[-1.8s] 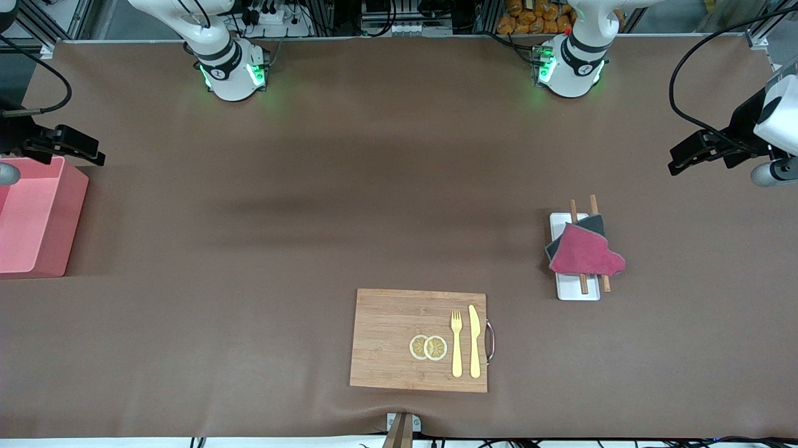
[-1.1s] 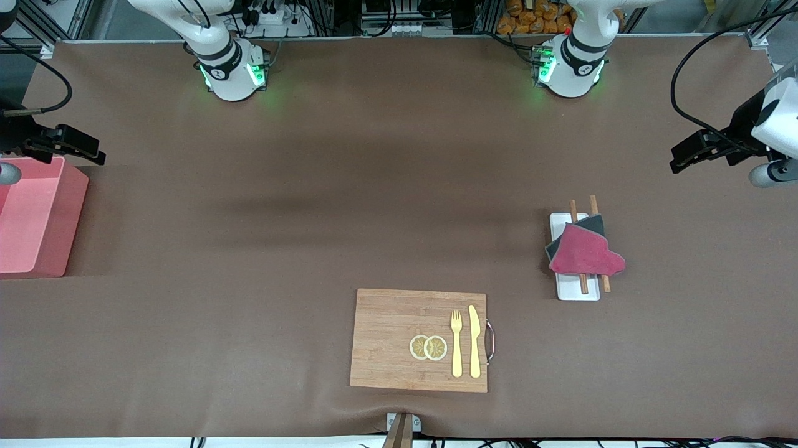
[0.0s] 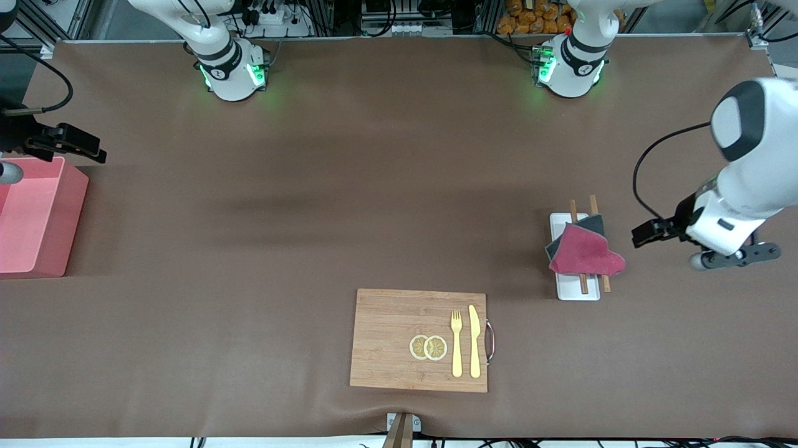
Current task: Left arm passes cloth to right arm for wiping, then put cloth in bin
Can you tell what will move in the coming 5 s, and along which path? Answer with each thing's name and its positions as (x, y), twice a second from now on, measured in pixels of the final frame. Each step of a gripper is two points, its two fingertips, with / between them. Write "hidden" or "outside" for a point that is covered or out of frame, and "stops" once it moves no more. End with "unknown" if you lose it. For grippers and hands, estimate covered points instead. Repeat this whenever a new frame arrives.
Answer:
pink and grey cloth: (585, 248) (585, 248) (585, 248) (585, 248) (583, 249) (563, 251) (447, 231) (343, 199) (325, 204) (308, 208) (303, 211)
robot's left gripper: (636, 245)/(678, 239) (608, 258)/(645, 252) (599, 256)/(625, 252) (598, 255)/(617, 252) (604, 254)/(606, 254) (572, 256)/(574, 256) (451, 221)/(452, 221) (337, 186)/(338, 185) (297, 186)/(297, 185) (301, 205)/(302, 204) (305, 211)/(306, 210)
robot's right gripper: (56, 156)/(104, 157) (56, 155)/(104, 156) (56, 155)/(104, 157) (91, 183)/(138, 182) (117, 189)/(163, 184) (118, 203)/(162, 201) (143, 205)/(179, 211) (207, 223)/(225, 246) (241, 225)/(257, 251) (265, 211)/(285, 236) (286, 207)/(308, 231)

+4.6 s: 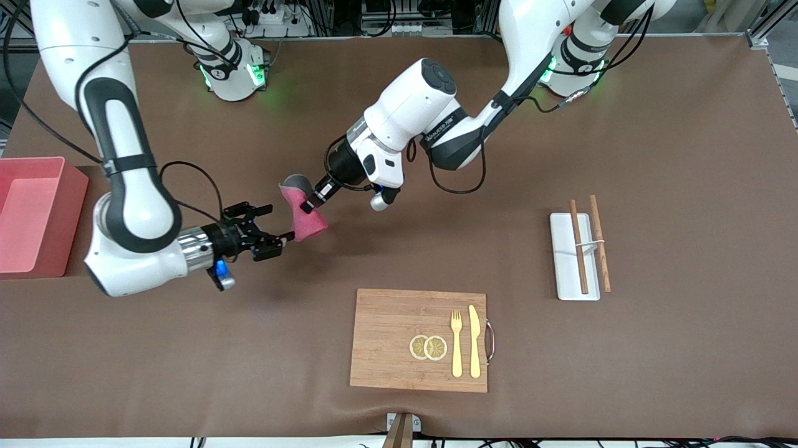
pink and grey cloth: (303, 209) (303, 212) (303, 214) (304, 218) (306, 219) (304, 219) (294, 223) (266, 219) (270, 220) (246, 234) (172, 242)
robot's left gripper: (303, 209)/(304, 208) (305, 211)/(306, 210) (305, 212)/(305, 211) (301, 216)/(302, 215) (302, 218)/(303, 217) (300, 222)/(304, 217) (342, 245)/(360, 224) (450, 267)/(473, 242) (578, 267)/(614, 249) (645, 238)/(688, 229) (683, 209)/(734, 200)
robot's right gripper: (274, 207)/(294, 232) (288, 210)/(308, 235) (285, 218)/(303, 245) (293, 229)/(309, 257) (307, 221)/(319, 239) (313, 229)/(313, 230) (296, 228)/(296, 228) (254, 222)/(255, 223) (264, 219)/(265, 219) (236, 238)/(236, 238) (149, 243)/(150, 243)

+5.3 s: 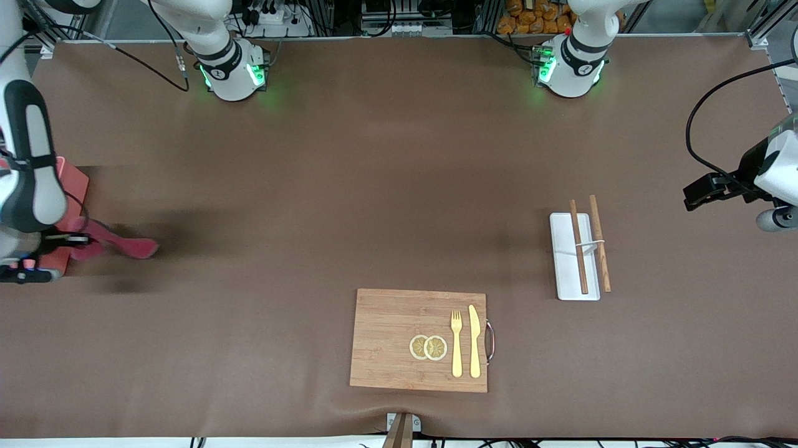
pink and grey cloth: (110, 241) (129, 245) (149, 248) (172, 251) (246, 244) (224, 232) (115, 220) (22, 195) (13, 218) (11, 233) (20, 228)
robot's left gripper: (689, 206)/(743, 198) (689, 208)/(742, 201) (690, 208)/(745, 202) (690, 208)/(746, 202) (692, 205)/(748, 200) (692, 198)/(750, 193) (691, 192)/(749, 187) (689, 193)/(746, 187) (688, 192)/(745, 187) (682, 191)/(734, 187) (676, 182)/(728, 178)
robot's right gripper: (88, 238)/(89, 238) (49, 230)/(50, 230) (93, 243)/(93, 243) (173, 258)/(174, 258) (255, 253)/(256, 253) (229, 222)/(230, 222) (88, 216)/(89, 216) outside outside outside outside

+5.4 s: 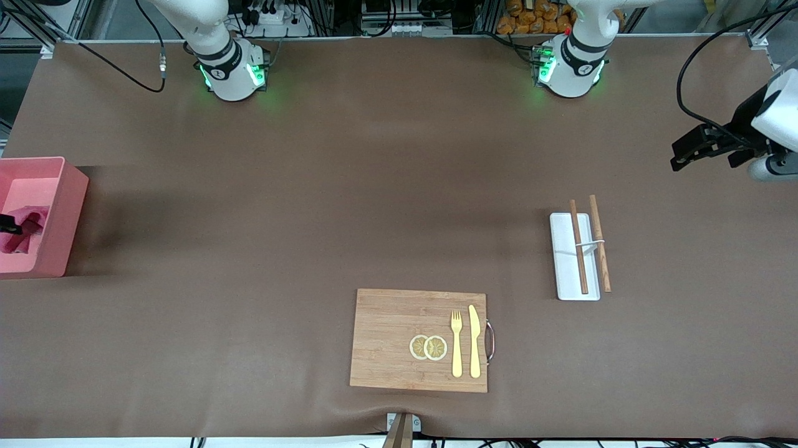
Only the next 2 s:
robot's right gripper: outside/(19, 229) (43, 237)/(88, 234) (53, 194)/(100, 196) (42, 162)/(88, 167) (36, 158)/(84, 160)

